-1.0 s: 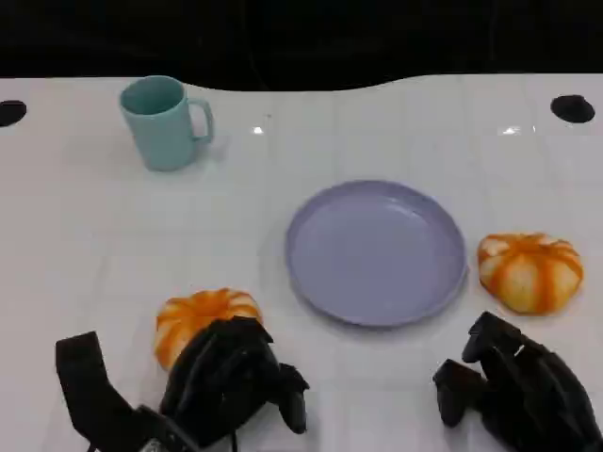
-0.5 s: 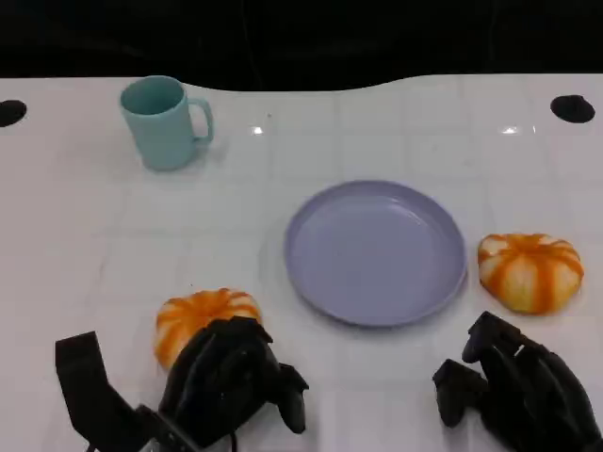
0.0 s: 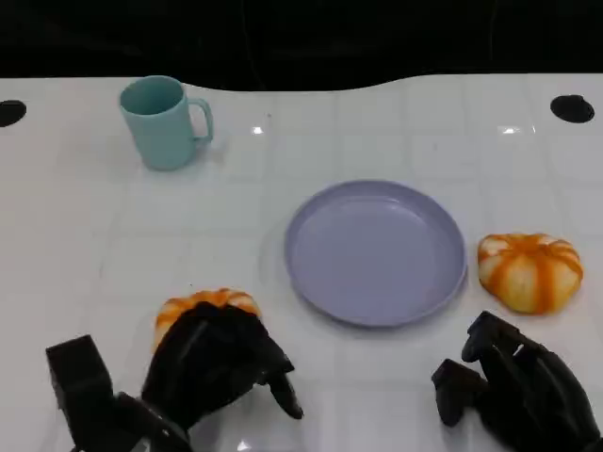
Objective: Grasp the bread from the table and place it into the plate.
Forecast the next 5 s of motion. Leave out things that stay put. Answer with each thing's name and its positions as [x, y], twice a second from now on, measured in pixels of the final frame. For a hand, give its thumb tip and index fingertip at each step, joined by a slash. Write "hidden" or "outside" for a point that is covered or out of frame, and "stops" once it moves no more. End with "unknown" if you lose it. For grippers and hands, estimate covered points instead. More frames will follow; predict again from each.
orange-striped bread bun: [208, 332] [208, 332] [209, 333] [209, 334] [206, 330] [204, 326] [204, 324] [226, 290] [263, 234] [337, 218] [375, 234]
left robot hand: [300, 416]/[290, 369] [271, 371]/[305, 285] [246, 383]/[276, 259] [224, 391]/[254, 272] [214, 375]/[238, 284] [215, 349]/[228, 294] [214, 339]/[223, 298] [227, 302]/[237, 264] [250, 238]/[262, 207] [335, 225]/[337, 195] [383, 250]/[377, 207]

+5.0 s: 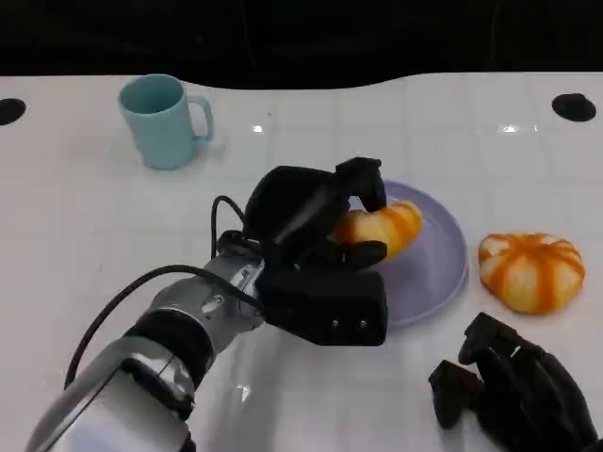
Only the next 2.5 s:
orange-striped bread bun: [375, 234] [382, 249] [388, 264] [394, 276] stops
left robot hand: [383, 250]/[377, 207] [359, 276]/[357, 232] [335, 303]/[338, 257] [310, 340]/[309, 285] [288, 409]/[257, 323] [292, 427]/[262, 338]

